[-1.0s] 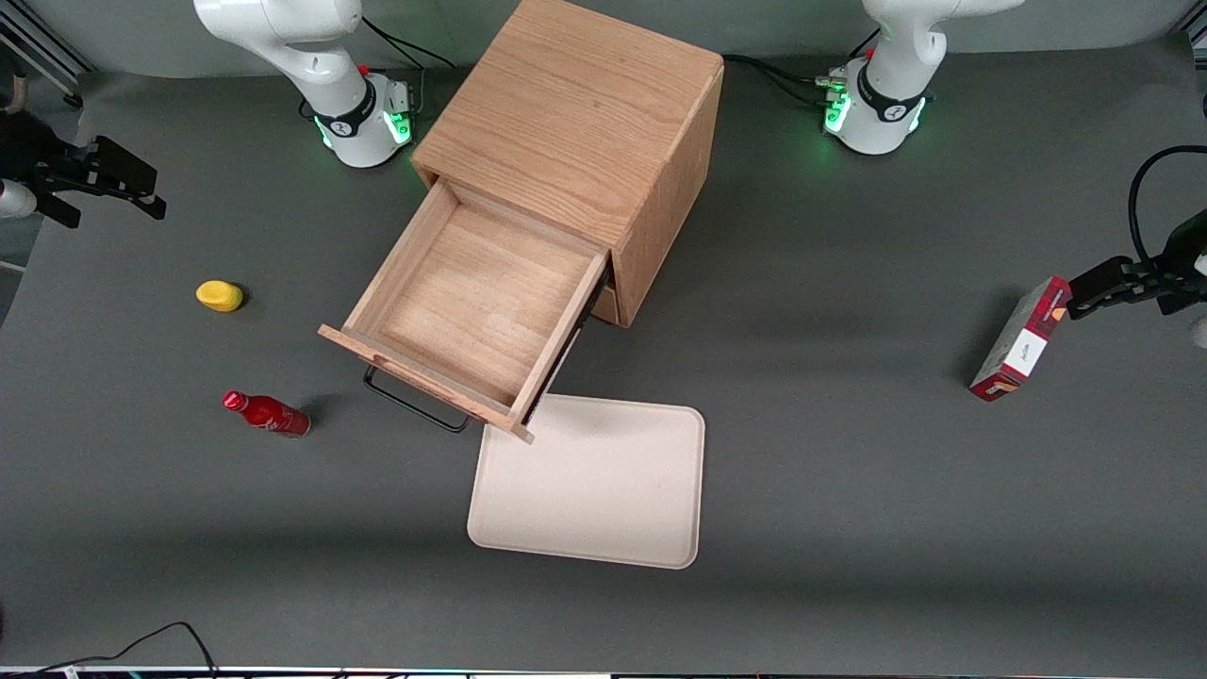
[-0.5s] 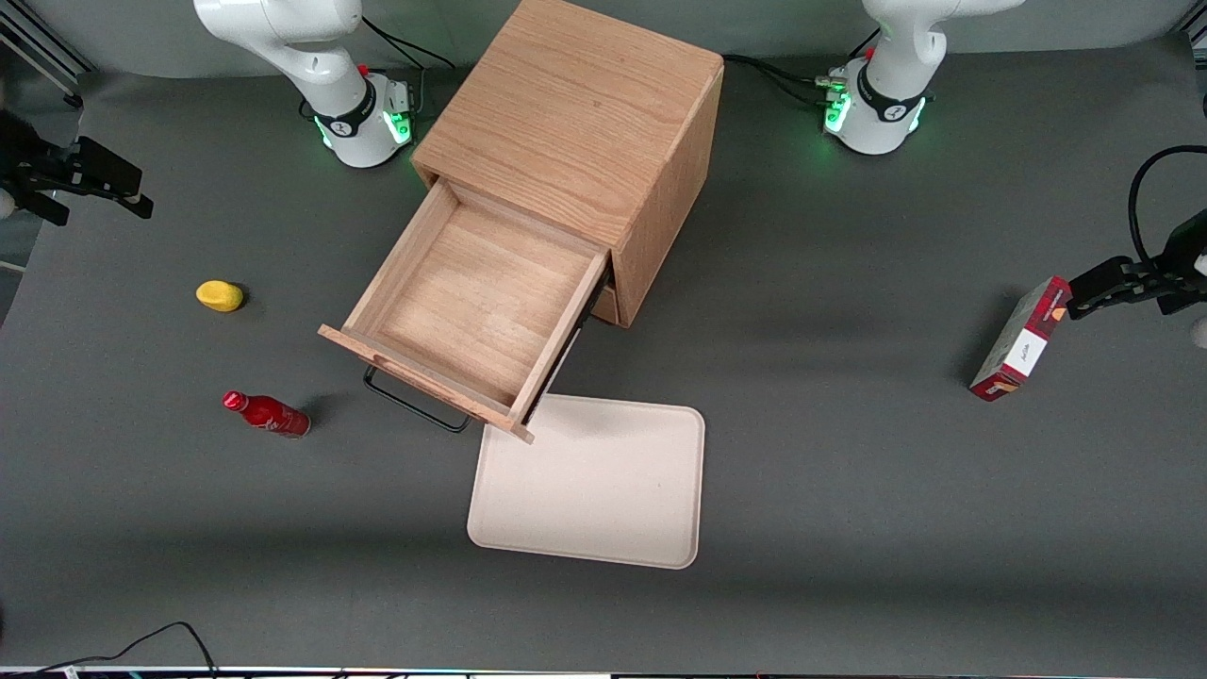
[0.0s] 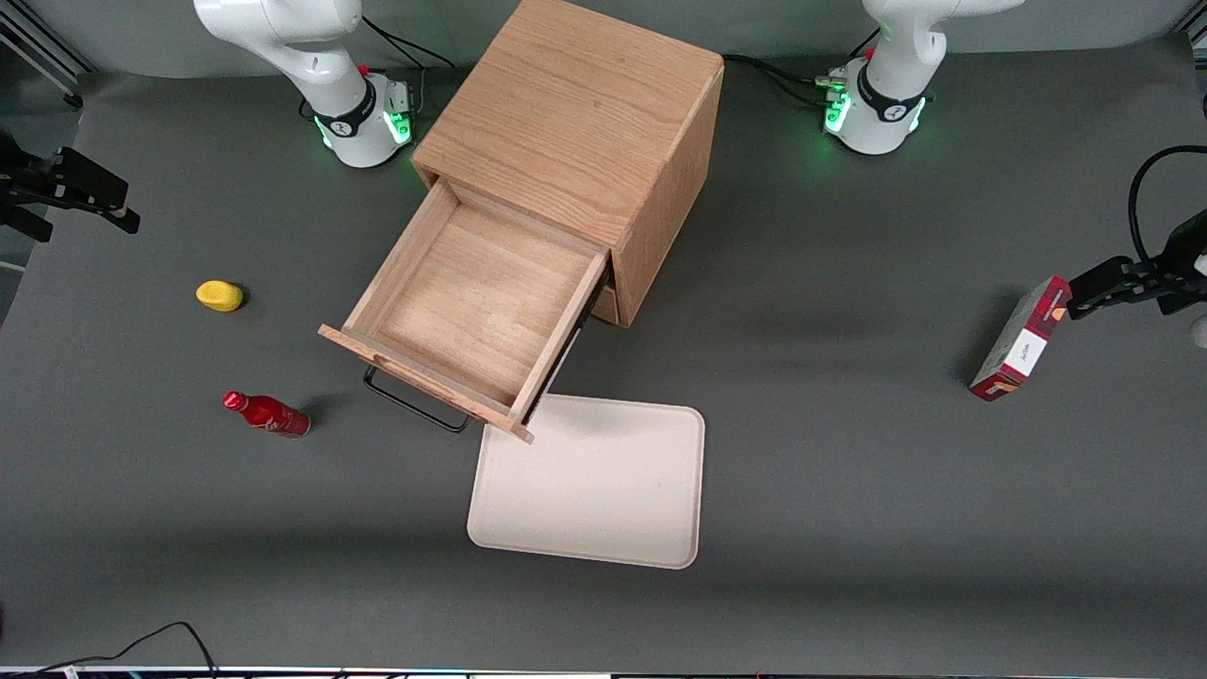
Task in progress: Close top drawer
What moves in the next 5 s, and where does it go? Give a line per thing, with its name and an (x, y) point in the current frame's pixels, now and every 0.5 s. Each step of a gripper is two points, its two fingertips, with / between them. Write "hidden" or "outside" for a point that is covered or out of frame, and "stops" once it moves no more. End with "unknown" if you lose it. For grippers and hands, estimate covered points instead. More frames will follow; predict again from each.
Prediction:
wooden top drawer: (473, 307) (473, 307) (473, 307) (473, 307) (473, 307) (473, 307) (473, 307) (473, 307) (473, 307) (475, 304) (487, 283)
gripper: (56, 237)/(136, 228) (63, 254)/(143, 241) (128, 348)/(208, 316) (192, 382)/(266, 337) (229, 401)/(289, 342) (292, 418)/(341, 361) (337, 432)/(375, 378) (357, 438)/(392, 387) (372, 442)/(405, 393) (387, 440)/(420, 393) (399, 415)/(432, 371)

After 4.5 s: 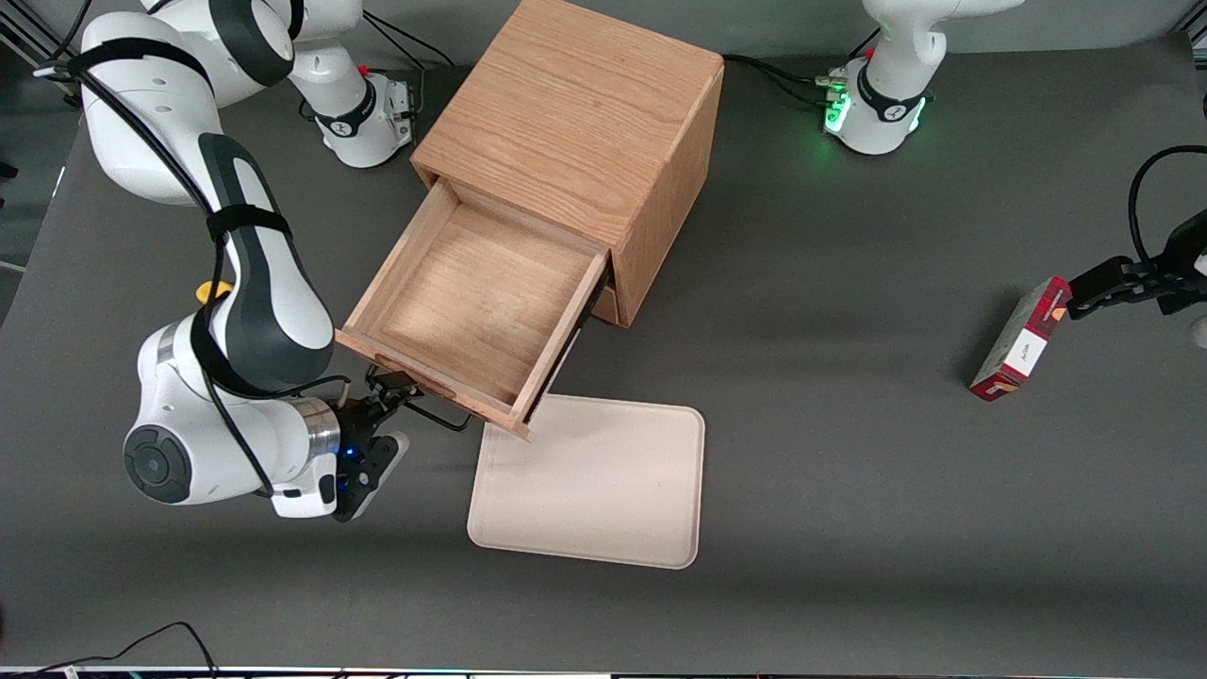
wooden top drawer: (473, 306) (486, 285) (499, 264) (513, 240) (527, 218) (537, 200) (545, 186) (552, 176) stops
gripper: (386, 440)/(419, 393) (398, 418)/(432, 375) (416, 383)/(449, 341) (425, 358)/(459, 320) (441, 323)/(475, 285) (453, 301)/(486, 263) (469, 282)/(504, 245) (479, 271)/(514, 235) (480, 268)/(515, 232) (453, 257)/(492, 210) (269, 149)/(345, 119)

